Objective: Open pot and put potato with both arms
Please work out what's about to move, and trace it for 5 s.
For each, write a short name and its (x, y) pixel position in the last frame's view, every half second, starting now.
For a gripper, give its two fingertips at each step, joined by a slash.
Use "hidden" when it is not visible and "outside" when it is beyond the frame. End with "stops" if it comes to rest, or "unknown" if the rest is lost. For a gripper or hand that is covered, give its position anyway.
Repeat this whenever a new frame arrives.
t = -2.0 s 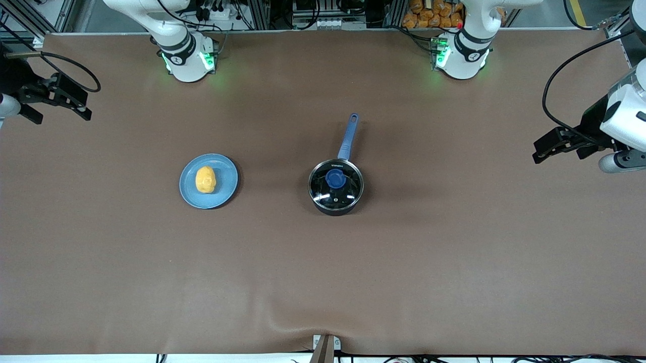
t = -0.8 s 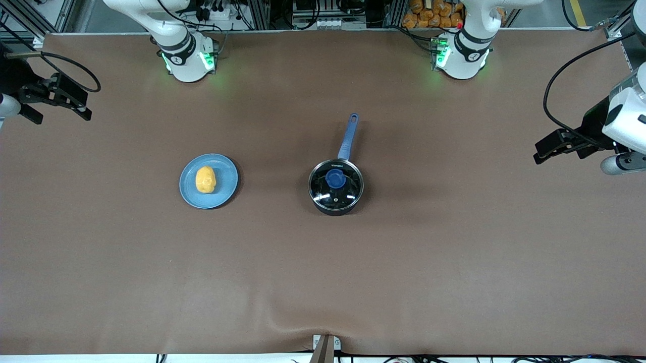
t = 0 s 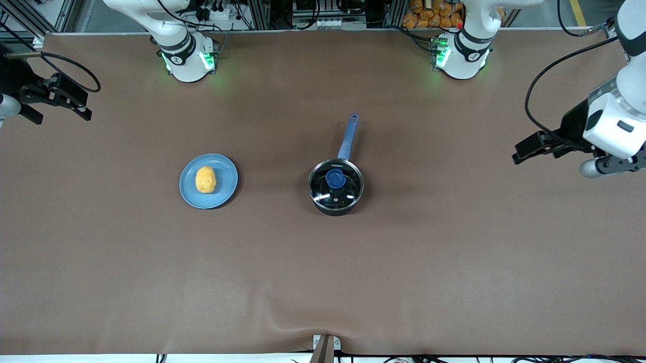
glass lid with blue knob: (336, 185) (336, 185) (336, 185) (336, 185) (336, 185) (336, 185) (336, 185) (337, 185) (360, 187) (405, 188) (451, 189)
robot's left gripper: (515, 161)/(551, 155) (395, 172)/(427, 162) (341, 175)/(371, 165) (330, 177)/(358, 168) (325, 179)/(352, 171) (324, 181)/(351, 173) (323, 182)/(350, 174) (327, 183)/(345, 178) (338, 188)/(357, 181) (403, 192)/(423, 186) (466, 185)/(487, 180)
robot's right gripper: (44, 120)/(89, 117) (44, 121)/(89, 117) (44, 121)/(89, 118) (45, 121)/(89, 118) (45, 121)/(89, 118) (45, 121)/(89, 118) (45, 121)/(89, 118) (45, 121)/(89, 118) (45, 121)/(89, 118) (67, 140)/(108, 136) (104, 166)/(140, 161)

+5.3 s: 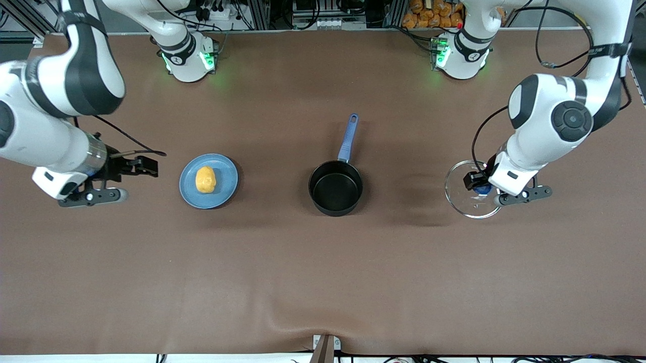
glass lid with blue knob: (474, 190) (467, 192) (459, 195) stops
yellow potato: (206, 179) (206, 179) (206, 179) (206, 179) (206, 179) (206, 179) (207, 182) (237, 183) (302, 180) (336, 181) (338, 182)
robot's left gripper: (469, 188)/(489, 184) (459, 193)/(476, 190) (455, 193)/(475, 190) (455, 194)/(481, 191) (490, 184)/(520, 179) (525, 155)/(562, 149) (545, 143)/(585, 138) (543, 146)/(582, 141) stops
robot's right gripper: (120, 178)/(154, 173) (148, 181)/(178, 179) (168, 187)/(195, 185) (181, 190)/(207, 187) (188, 187)/(214, 186) (195, 185)/(214, 184) (193, 187)/(210, 186) (221, 191)/(240, 191) (298, 183)/(316, 187) (328, 184)/(346, 188) (326, 185)/(343, 189)

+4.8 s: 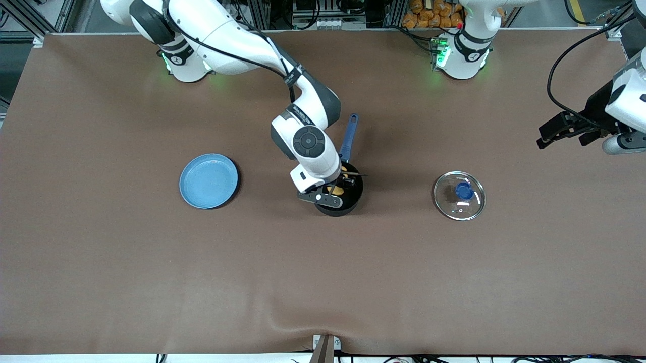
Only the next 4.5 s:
robot's left gripper: (541, 146)/(580, 142) (541, 147)/(580, 143) (547, 145)/(586, 141) (558, 146)/(596, 140) (548, 146)/(587, 141) (538, 144)/(578, 141) (540, 144)/(580, 140) (540, 144)/(579, 140) (540, 143)/(579, 140) (547, 144)/(587, 139)
robot's right gripper: (327, 184)/(344, 188) (326, 186)/(342, 190) (328, 186)/(344, 191) (324, 186)/(349, 193) (324, 178)/(351, 186) (285, 178)/(316, 188) (166, 194)/(200, 202) (90, 169)/(127, 176) (69, 138)/(106, 146) (60, 118)/(99, 124)

